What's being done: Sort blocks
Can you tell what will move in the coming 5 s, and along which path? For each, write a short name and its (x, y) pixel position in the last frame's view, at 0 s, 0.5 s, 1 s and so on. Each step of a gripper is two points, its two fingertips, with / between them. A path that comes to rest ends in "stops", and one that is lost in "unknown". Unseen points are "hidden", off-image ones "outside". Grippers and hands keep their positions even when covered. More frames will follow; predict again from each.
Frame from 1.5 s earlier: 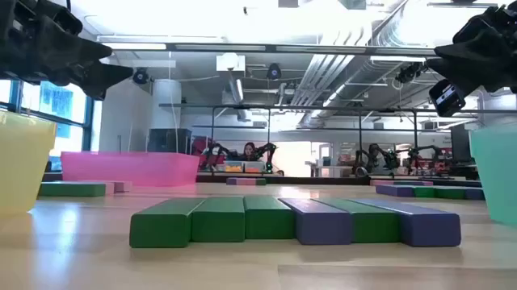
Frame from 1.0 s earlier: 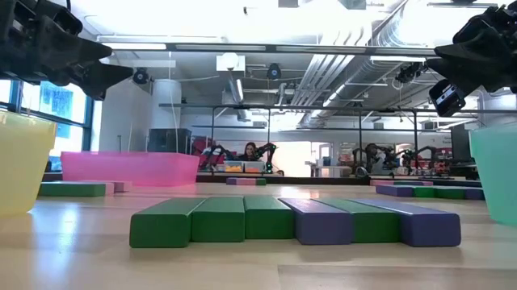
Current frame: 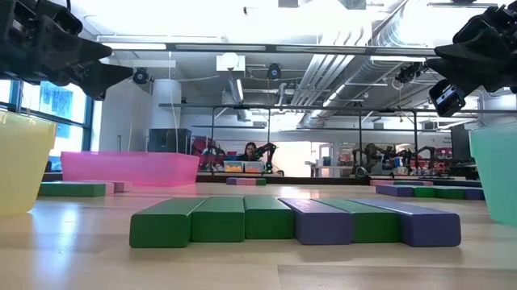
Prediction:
purple block: (102, 187) (102, 187) (102, 187) (102, 187) (102, 187) (102, 187) (102, 187) (102, 187) (103, 185) (105, 179) (107, 173)
robot's left gripper: (133, 73)/(113, 55) (133, 73)/(113, 55) (135, 32)/(118, 0) outside outside outside (182, 12)/outside (135, 104)/(130, 85) (128, 168)/(121, 170) (130, 180)/(118, 184) (122, 180)/(108, 184)
robot's right gripper: (431, 63)/(429, 65) (431, 62)/(429, 65) (431, 62)/(429, 65) (431, 62)/(429, 65) (411, 27)/(410, 30) outside outside/(334, 2) (319, 9)/(322, 16) (316, 8)/(318, 15) stops

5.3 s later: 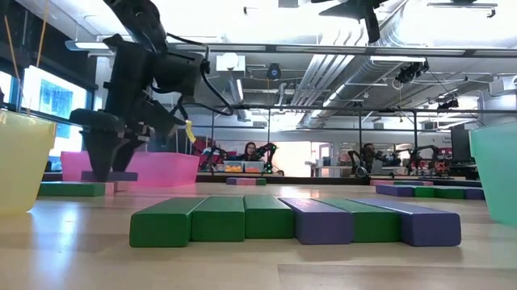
purple block: (109, 176) (109, 176) (109, 176) (109, 176) (109, 176) (106, 176) (111, 170) (138, 171) (158, 191) (162, 195) (162, 195)
robot's left gripper: (117, 177)/(102, 181) (113, 170)/(104, 174) (110, 170)/(110, 174) (110, 172)/(111, 176) (120, 175)/(123, 177) (118, 175)/(120, 176) (109, 179)/(111, 180) (160, 132)/(161, 131) (182, 105)/(182, 105) (182, 107)/(161, 93) (173, 176)/(147, 177)
robot's right gripper: (315, 7)/(317, 14) (316, 12)/(318, 19) (316, 12)/(318, 19) (316, 12)/(318, 19) (316, 13)/(318, 20) (316, 13)/(318, 20) (316, 14)/(319, 21) (316, 14)/(318, 20) (315, 11)/(318, 19) (316, 14)/(318, 21) (316, 18)/(319, 25)

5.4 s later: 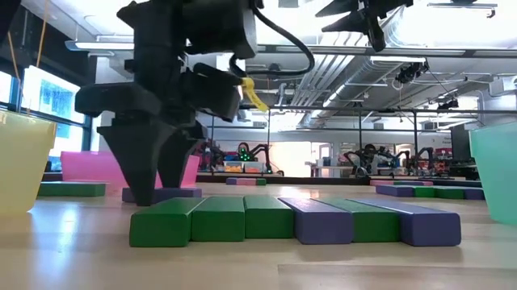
purple block: (162, 195) (158, 162) (166, 113) (158, 142) hidden hidden hidden hidden hidden hidden hidden
purple block: (395, 191) (395, 191) (395, 191) (395, 191) (395, 191) (395, 191) (395, 191) (395, 191) (379, 178) (321, 140) (235, 94)
robot's left gripper: (169, 209)/(145, 216) (164, 157)/(161, 156) (182, 103)/(184, 103) (152, 143)/(158, 144) (188, 113)/(199, 100) (224, 52)/(230, 25) (225, 51)/(229, 24) (224, 52)/(229, 25) (229, 25)/outside outside outside
robot's right gripper: (318, 22)/(320, 29) (318, 22)/(320, 29) (317, 19)/(319, 26) (314, 7)/(316, 15) (316, 20)/(319, 27) (364, 139)/(382, 145) (372, 183)/(393, 183) (376, 193)/(394, 191) (376, 190)/(377, 190) (305, 121)/(306, 121) (210, 85)/(210, 86)

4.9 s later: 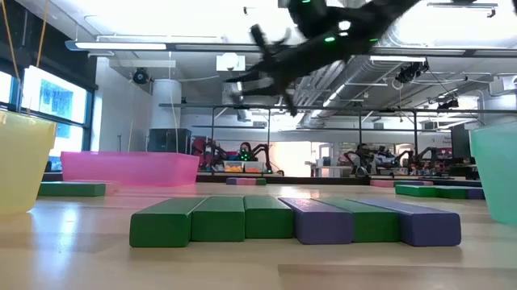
green plastic bin: (501, 173) (501, 173) (501, 173) (501, 173) (501, 173) (501, 173) (501, 173) (501, 173) (500, 173) (498, 163) (503, 140)
robot's right gripper: (230, 90)/(231, 91) (160, 91)/(161, 92) (154, 114)/(165, 123) (187, 94)/(201, 105) (276, 106)/(286, 108) (380, 134)/(399, 134) (410, 158)/(411, 158) (402, 173)/(402, 173) (406, 171)/(406, 171) (407, 178)/(407, 178) (402, 183)/(402, 183)

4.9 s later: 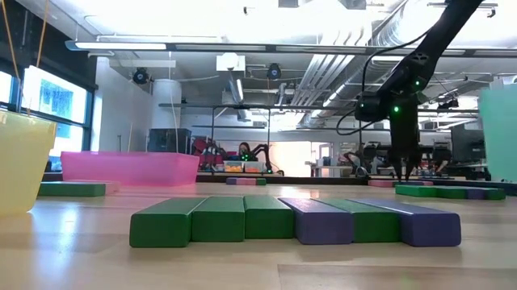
purple block: (407, 184) (397, 184) (390, 185) (373, 185) (355, 186) (343, 188) (340, 189) (340, 189) (340, 189) (343, 186) (335, 160)
pink block: (380, 184) (365, 184) (361, 184) (353, 184) stops
green block: (394, 184) (382, 184) (371, 184) (364, 184) stops
green plastic bin: (504, 134) (498, 164) (509, 150) stops
robot's right gripper: (405, 182)/(405, 182) (404, 183)/(404, 183) (396, 182)/(396, 182) (384, 185)/(384, 185) (367, 186)/(367, 186) (355, 185)/(355, 185) (347, 179)/(347, 179) (323, 138)/(323, 139) (336, 178)/(345, 177) (344, 204)/(354, 201) (333, 150)/(334, 150)

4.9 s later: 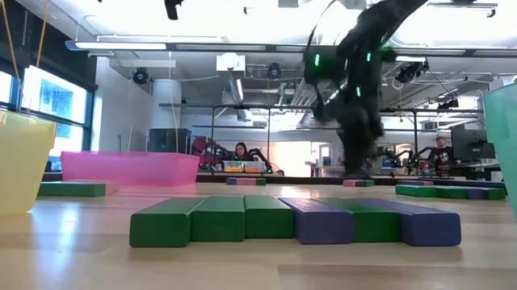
purple block: (354, 174) (260, 103) (196, 101) (164, 107) hidden hidden hidden hidden hidden hidden hidden
robot's left gripper: outside outside outside outside outside outside outside outside (280, 31)/outside stops
robot's right gripper: (349, 171)/(350, 171) (255, 106)/(256, 107) (183, 96)/(183, 96) (169, 108)/(170, 109) (167, 95)/(180, 113) (226, 77)/(240, 91) (377, 93)/(395, 104) (513, 98)/(513, 99) (479, 142)/(479, 142) (460, 175)/(460, 175) (447, 178)/(447, 178)

